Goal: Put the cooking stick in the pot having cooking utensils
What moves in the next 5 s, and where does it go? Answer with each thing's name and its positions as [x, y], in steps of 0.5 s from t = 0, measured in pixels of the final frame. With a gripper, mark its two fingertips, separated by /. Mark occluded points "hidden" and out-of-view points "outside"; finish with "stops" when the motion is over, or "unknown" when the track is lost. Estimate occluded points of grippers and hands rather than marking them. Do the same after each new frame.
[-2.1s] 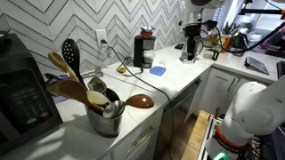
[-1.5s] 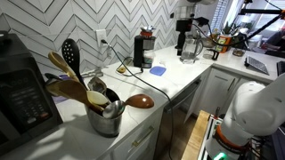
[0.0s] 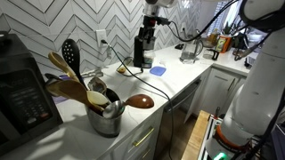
gripper: [147, 43]/[141, 45] [142, 44]/[133, 44] [139, 49]/[128, 48] [142, 52]/[131, 50] [141, 52]/[130, 50] [139, 55]/[128, 52] [137, 61]/[127, 59] [134, 62]/[124, 61] [131, 62]/[121, 61] [129, 63]/[119, 61] [129, 66]/[121, 65]

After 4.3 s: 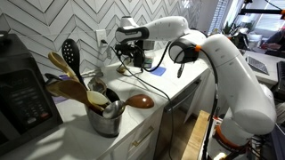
wooden spatula with a hole: [125, 67] [125, 67] [125, 67] [125, 67] [127, 67] [129, 64] [135, 60] [143, 56] [152, 54] [157, 53] [163, 44]
gripper: [130, 62]/[120, 60] [129, 65]/[120, 63] [130, 67]/[121, 65] [129, 68]/[123, 67] [130, 68]/[126, 68] [129, 63]/[125, 63] [135, 61]/[131, 61] [145, 57]/[141, 56] [156, 55]/[151, 54] [159, 55]/[153, 54] [166, 47]/[159, 47]

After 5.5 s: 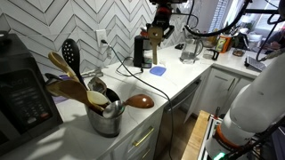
wooden spatula with a hole: [155, 43] [150, 38] [145, 33] [139, 29] [145, 29] [152, 32] [137, 34] [127, 39] [116, 45] [110, 60] [106, 75]
gripper: [158, 46]/[151, 45] [150, 38]/[143, 36] [149, 38]/[143, 36] [135, 28]/[127, 24] [154, 31]/[143, 27] [160, 36]/[150, 33] [141, 36]/[131, 33] [132, 39]/[122, 36] [118, 43]/[109, 42] [111, 58]/[104, 58] [106, 75]/[101, 75]

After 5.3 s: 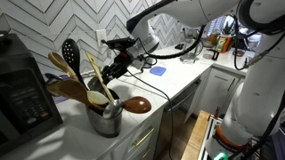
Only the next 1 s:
gripper: [104, 84]/[99, 83] [103, 82]/[97, 81] [107, 71]/[93, 67]

